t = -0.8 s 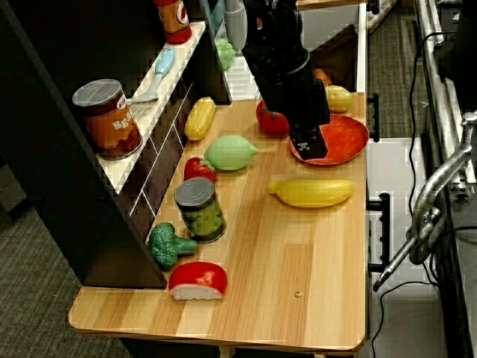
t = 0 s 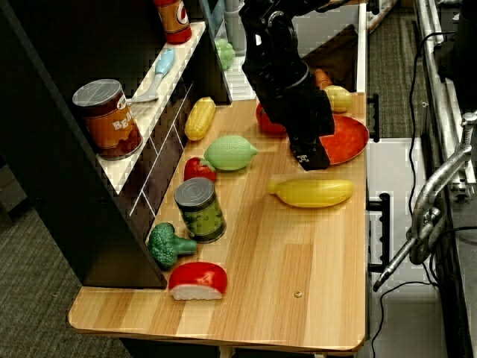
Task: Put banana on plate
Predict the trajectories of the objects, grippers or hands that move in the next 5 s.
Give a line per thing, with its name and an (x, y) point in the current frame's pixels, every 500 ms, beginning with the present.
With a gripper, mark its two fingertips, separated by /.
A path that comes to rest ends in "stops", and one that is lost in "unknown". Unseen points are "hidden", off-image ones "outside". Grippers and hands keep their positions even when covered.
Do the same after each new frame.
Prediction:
yellow banana: (312, 192) (312, 192) (312, 192) (311, 193) (310, 194) (309, 195) (313, 178) (321, 158) (345, 144) (361, 129) (348, 115)
black robot gripper: (318, 168)/(326, 133) (312, 182)/(320, 147) (306, 197)/(315, 161) (303, 207)/(311, 171) (302, 213)/(308, 180) (301, 220)/(305, 188) (304, 203)/(308, 172) (312, 182)/(315, 151) (336, 167)/(338, 136) (352, 152)/(354, 122) (339, 138)/(341, 108)

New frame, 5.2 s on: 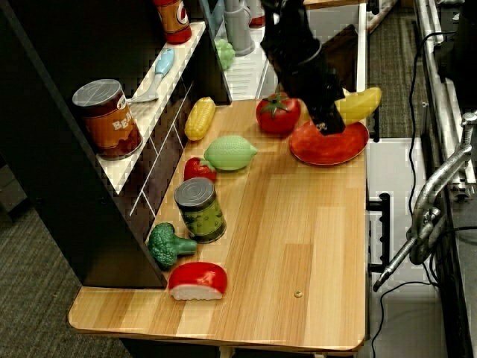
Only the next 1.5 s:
yellow banana: (343, 109) (339, 128) (338, 132) (338, 132)
black robot gripper: (334, 133)/(336, 102) (331, 151)/(333, 121) stops

